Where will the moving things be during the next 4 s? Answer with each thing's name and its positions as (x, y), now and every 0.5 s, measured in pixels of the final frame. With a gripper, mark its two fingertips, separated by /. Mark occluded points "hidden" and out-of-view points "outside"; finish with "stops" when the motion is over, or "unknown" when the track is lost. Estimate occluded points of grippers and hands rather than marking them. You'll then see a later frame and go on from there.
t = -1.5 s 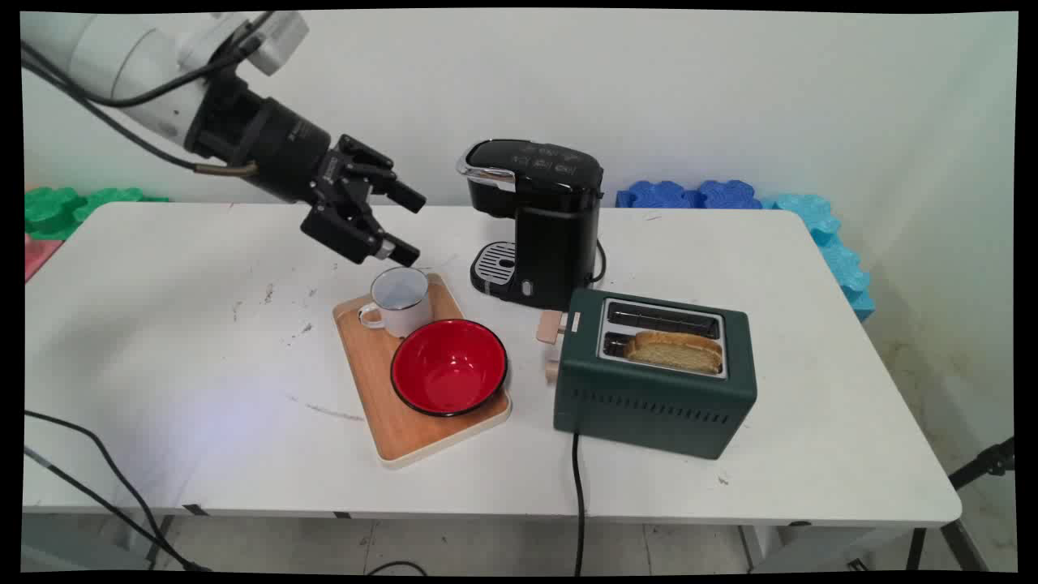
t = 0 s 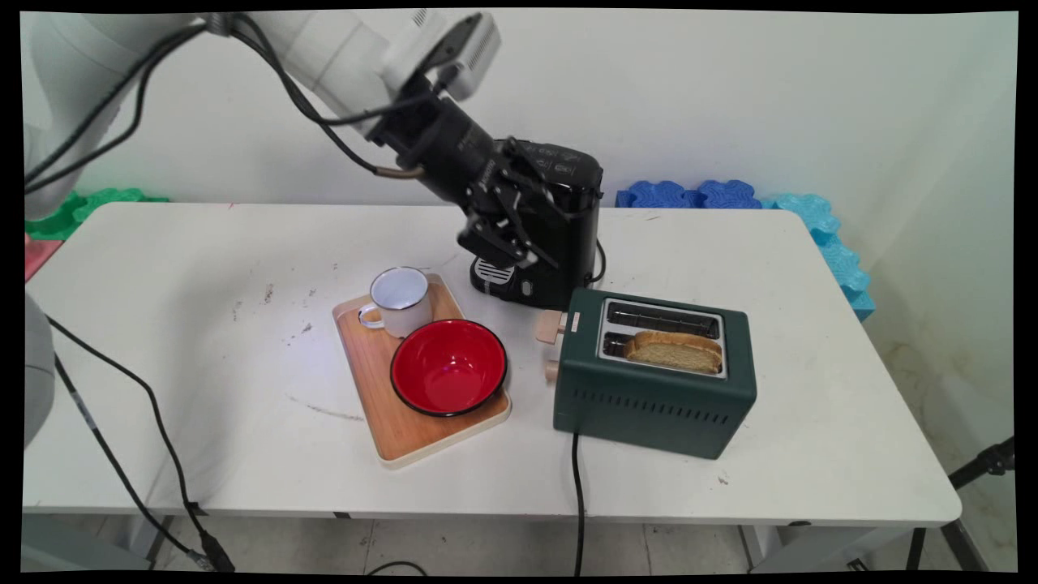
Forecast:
beige toaster lever: (550, 326) (550, 326) (550, 326) (549, 326) (548, 328) (548, 334) (547, 343) (548, 350) (550, 357)
black robot gripper: (569, 221)/(534, 261) (574, 273)/(559, 278) (568, 289)/(560, 291) (563, 303)/(554, 305) (557, 313)/(549, 315) (558, 321)/(550, 324) (556, 331)/(548, 334) (559, 339)/(550, 342) (561, 346)/(553, 349)

